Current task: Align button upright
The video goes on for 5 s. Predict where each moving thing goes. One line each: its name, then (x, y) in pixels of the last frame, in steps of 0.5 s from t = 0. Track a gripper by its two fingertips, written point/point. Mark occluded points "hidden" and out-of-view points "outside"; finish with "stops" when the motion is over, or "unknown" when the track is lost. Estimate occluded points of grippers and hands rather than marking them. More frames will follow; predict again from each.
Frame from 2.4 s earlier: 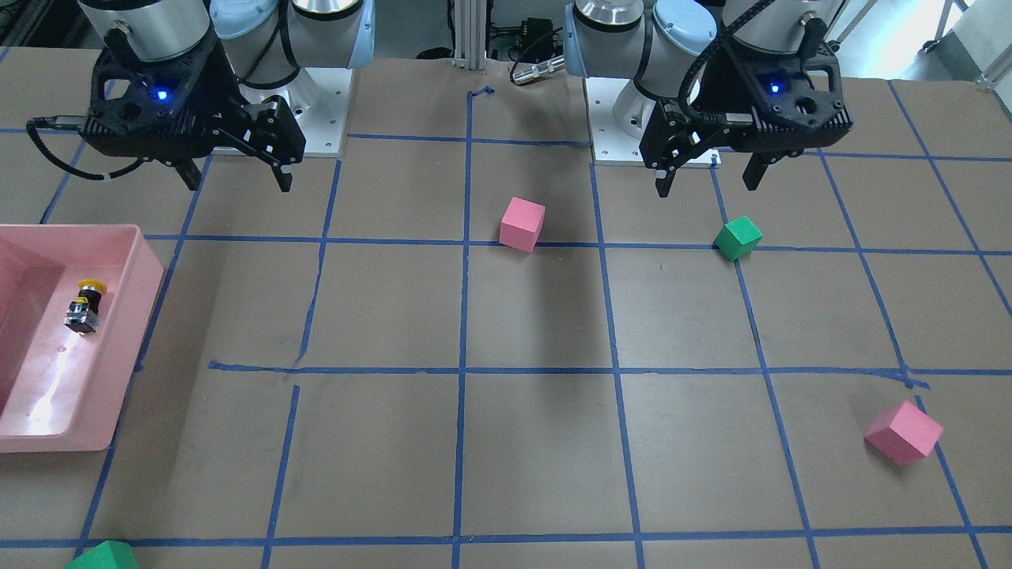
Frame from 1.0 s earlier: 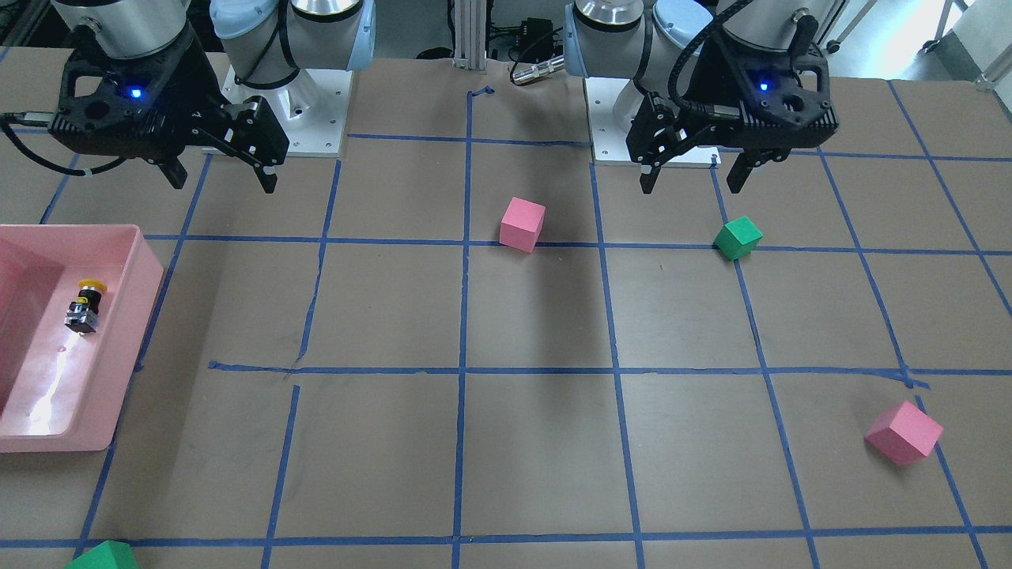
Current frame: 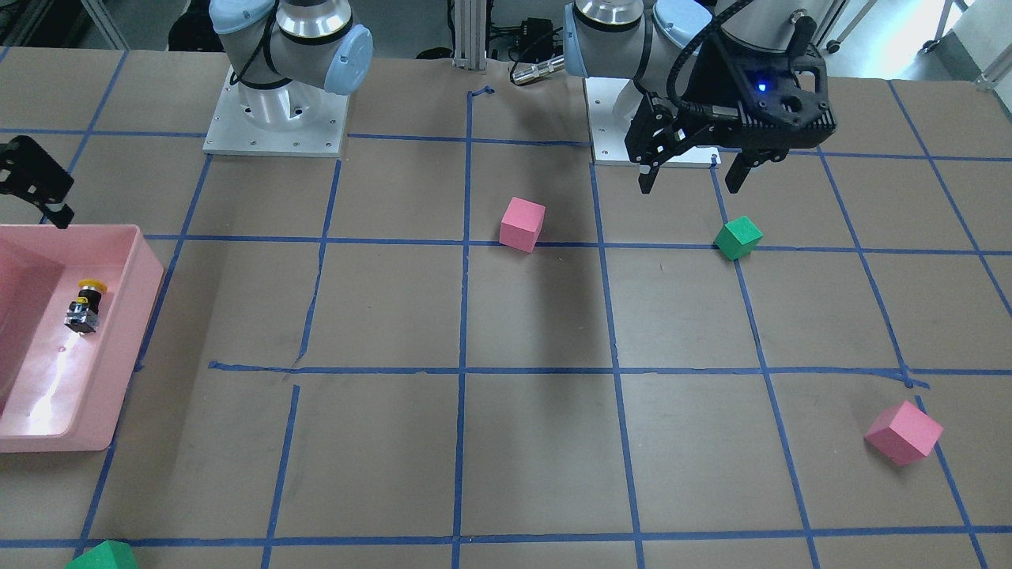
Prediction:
yellow-capped black push button: (85, 307) (85, 307) (85, 307) (85, 307) (85, 307) (85, 307) (85, 307) (70, 307) (53, 307) (24, 291) (20, 283)
robot's right gripper: (75, 219)/outside outside (39, 295)/outside (61, 313)/outside (74, 317)/(11, 317) (92, 320)/(33, 320) (104, 317)/(47, 317) (88, 319)/(61, 319) (59, 321)/(37, 320) (17, 313)/outside outside

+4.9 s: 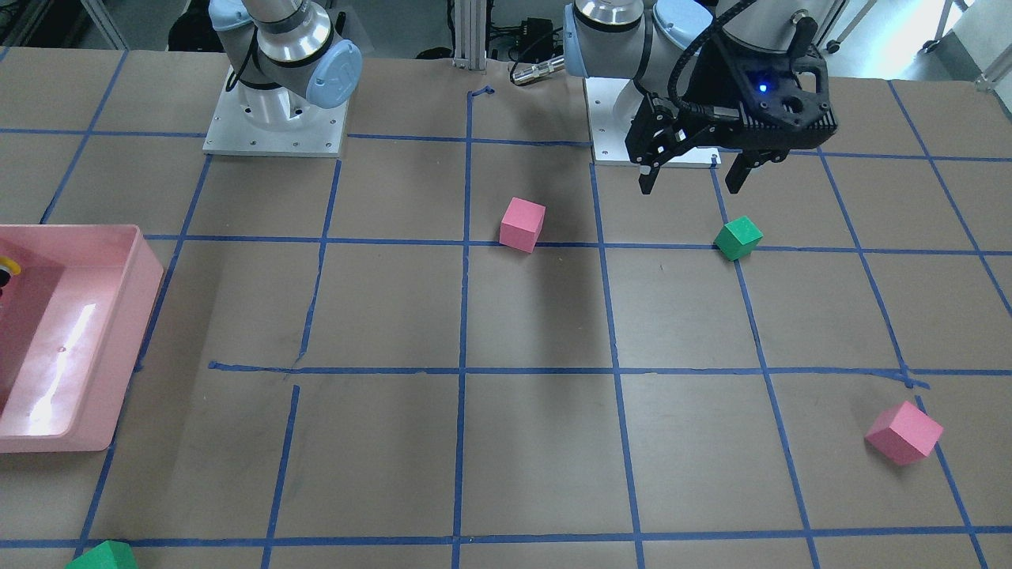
yellow-capped black push button: (3, 280) (63, 292) (143, 312) (265, 346) (357, 374) (413, 391) (443, 400) (456, 408) (466, 416) (477, 424) (482, 427)
robot's right gripper: outside (29, 306)/(1, 305) (178, 332)/(151, 332) (270, 360)/(245, 361) (362, 389)/(338, 390) (422, 404)/(399, 406) (453, 417)/(431, 420) (481, 435)/(460, 438) (484, 438)/(463, 440) (485, 439)/(464, 442) (504, 434)/(456, 441)

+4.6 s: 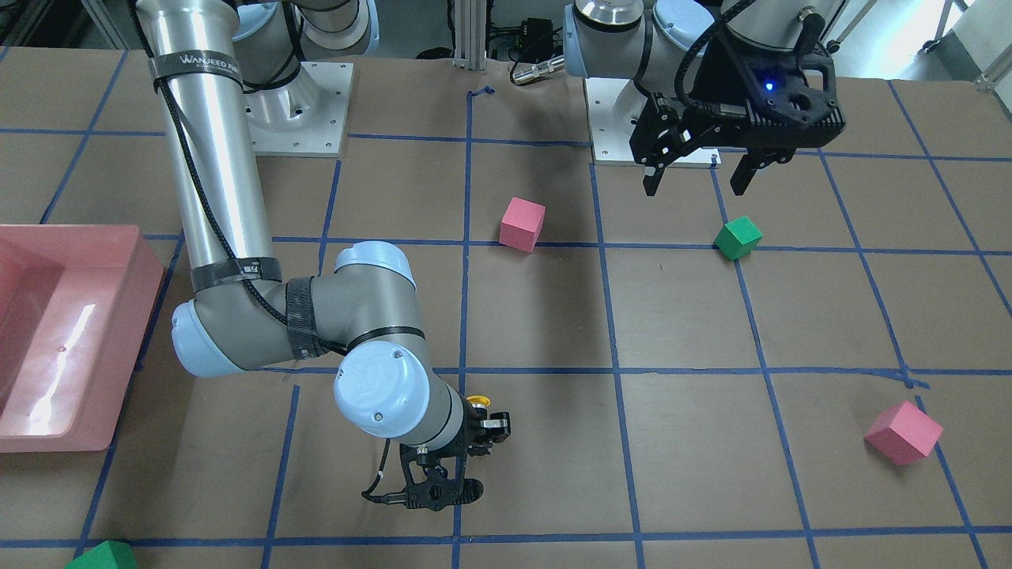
robot's left gripper: (732, 190)/(653, 191) (732, 190)/(653, 191) (730, 190)/(651, 192) (717, 215)/(640, 216) (682, 249)/(607, 246) (637, 283)/(566, 281) (602, 320)/(537, 322) (575, 368)/(512, 371) (534, 402)/(471, 406) (517, 415)/(460, 419) (515, 416)/(459, 420)
robot's right gripper: (486, 439)/(465, 441) (507, 432)/(452, 440) (472, 401)/(407, 409) (354, 368)/(284, 370) (239, 318)/(165, 320) (208, 259)/(128, 259) (213, 241)/(131, 241) (222, 231)/(140, 232) (259, 203)/(175, 209) (247, 196)/(162, 199) (250, 196)/(166, 200)

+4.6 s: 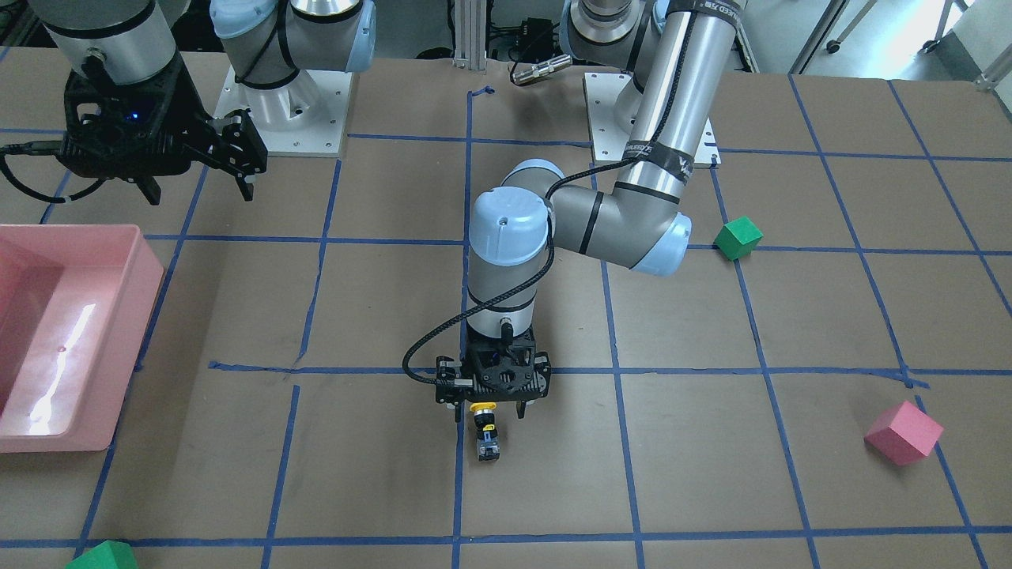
yellow-capped black push button: (485, 430) (485, 430) (485, 430) (485, 430) (485, 430) (484, 427) (481, 423) (479, 418) (501, 401) (537, 377) (554, 358)
robot's left gripper: (517, 415)/(460, 419) (515, 416)/(459, 420) (509, 413)/(454, 418) (503, 412)/(451, 416) (499, 414)/(455, 418) (491, 416)/(464, 419) (490, 417)/(464, 419) (486, 411)/(459, 412) (500, 385)/(472, 385) (555, 356)/(527, 356) (584, 324)/(559, 327)

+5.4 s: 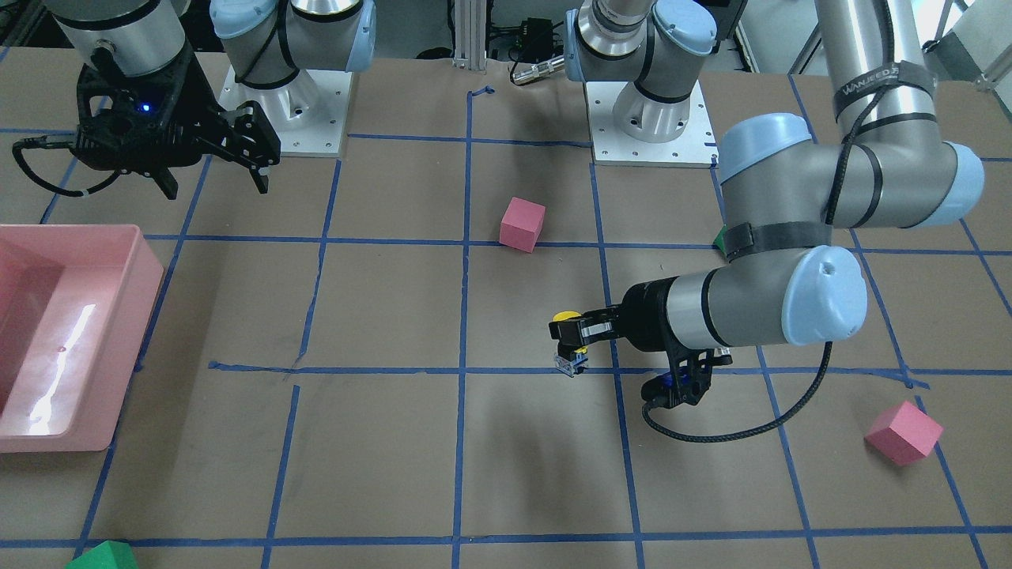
yellow-capped black push button: (569, 343) (563, 356) (560, 362) (564, 351) (569, 340) stops
robot's left gripper: (573, 324)/(553, 331) (562, 338)/(551, 351) (557, 346)/(553, 365) (550, 333)/(546, 354) (568, 323)/(564, 345) (572, 324)/(569, 345) (573, 323)/(570, 344) (577, 324)/(573, 345) (578, 316)/(572, 348) (593, 306)/(584, 354) (622, 289)/(610, 339)

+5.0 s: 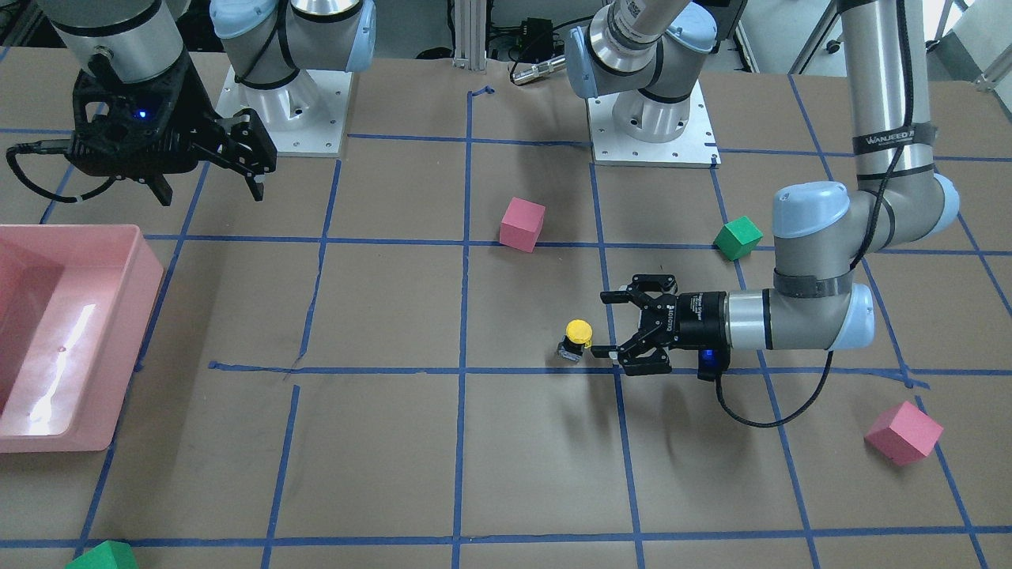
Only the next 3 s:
robot's left gripper: (622, 289)/(610, 339) (651, 265)/(631, 310) (700, 233)/(668, 268) (730, 210)/(676, 235) (741, 197)/(672, 214) (753, 180)/(673, 187) (761, 188)/(676, 185)

